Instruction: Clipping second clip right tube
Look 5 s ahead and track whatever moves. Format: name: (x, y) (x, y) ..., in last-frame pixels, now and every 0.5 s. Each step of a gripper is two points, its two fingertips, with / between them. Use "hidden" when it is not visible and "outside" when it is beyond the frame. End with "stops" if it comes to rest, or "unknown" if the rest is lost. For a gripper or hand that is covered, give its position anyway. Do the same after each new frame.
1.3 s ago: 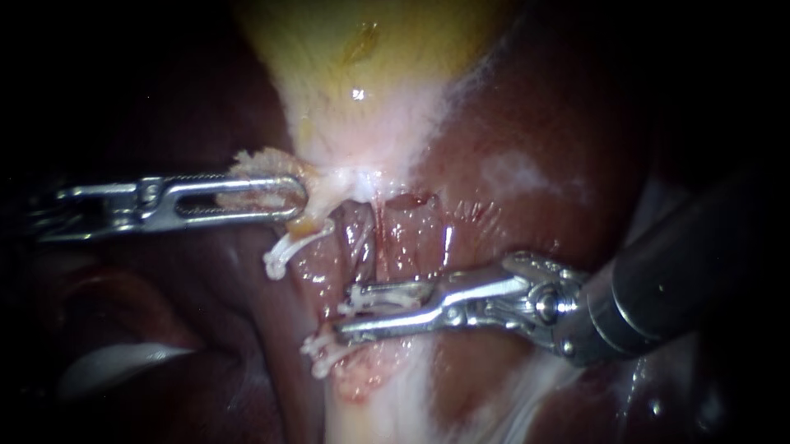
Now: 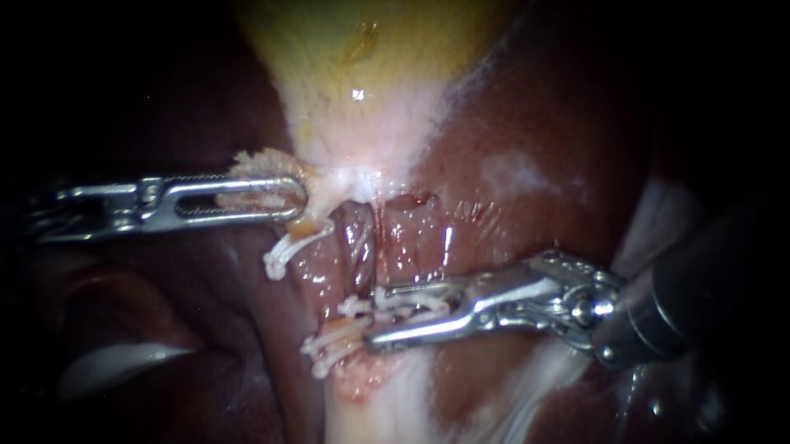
white surgical clip: (411, 313) (425, 298) (431, 288) (422, 286) (413, 286) (400, 289) (389, 293) (381, 295) (375, 301) (370, 303) (366, 301)
right gripper: (368, 343)/(378, 292) (383, 330)/(391, 275) (388, 319)/(396, 262) (381, 316)/(389, 260) (374, 315)/(383, 260) (359, 317)/(370, 265) (347, 320)/(358, 269) (340, 323)/(351, 272) (334, 328)/(343, 277) (328, 327)/(334, 283) (323, 317)/(327, 287)

